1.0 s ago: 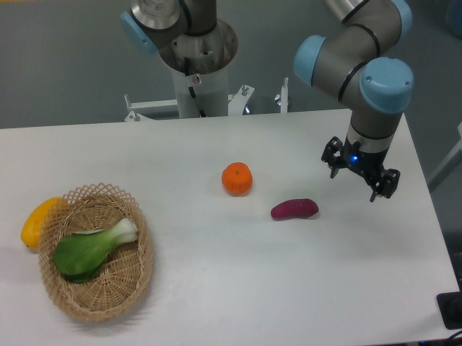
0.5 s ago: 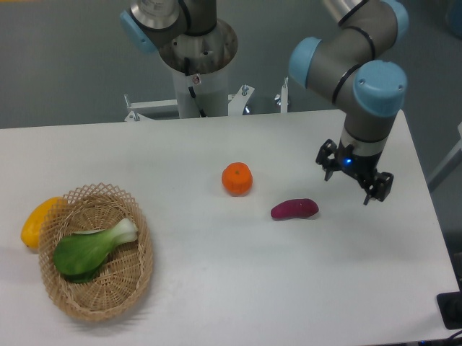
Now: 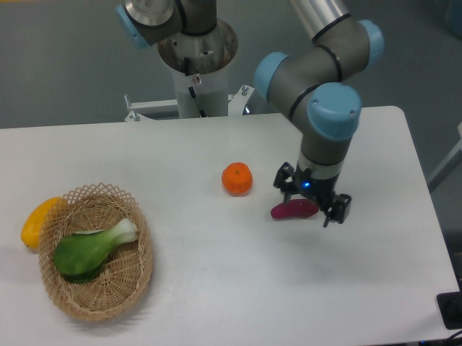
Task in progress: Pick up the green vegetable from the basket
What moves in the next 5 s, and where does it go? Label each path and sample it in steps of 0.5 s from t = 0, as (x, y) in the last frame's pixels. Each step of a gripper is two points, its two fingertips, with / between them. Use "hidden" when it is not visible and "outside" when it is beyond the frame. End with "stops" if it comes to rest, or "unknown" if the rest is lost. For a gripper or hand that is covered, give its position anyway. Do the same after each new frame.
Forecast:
green bok choy: (91, 250) (91, 250) (91, 250) (91, 250) (91, 250) (93, 250) (92, 242) (112, 240) (196, 237) (290, 222) (345, 200)
gripper: (333, 219)/(296, 198) (250, 238)/(215, 216) (159, 248)/(129, 222) (118, 247)/(91, 221) (108, 256)/(81, 231) (110, 258)/(82, 235) (95, 249)/(86, 241) (107, 249)/(97, 242) (198, 247)/(185, 243) (301, 225)/(289, 221) (361, 197)/(349, 192)

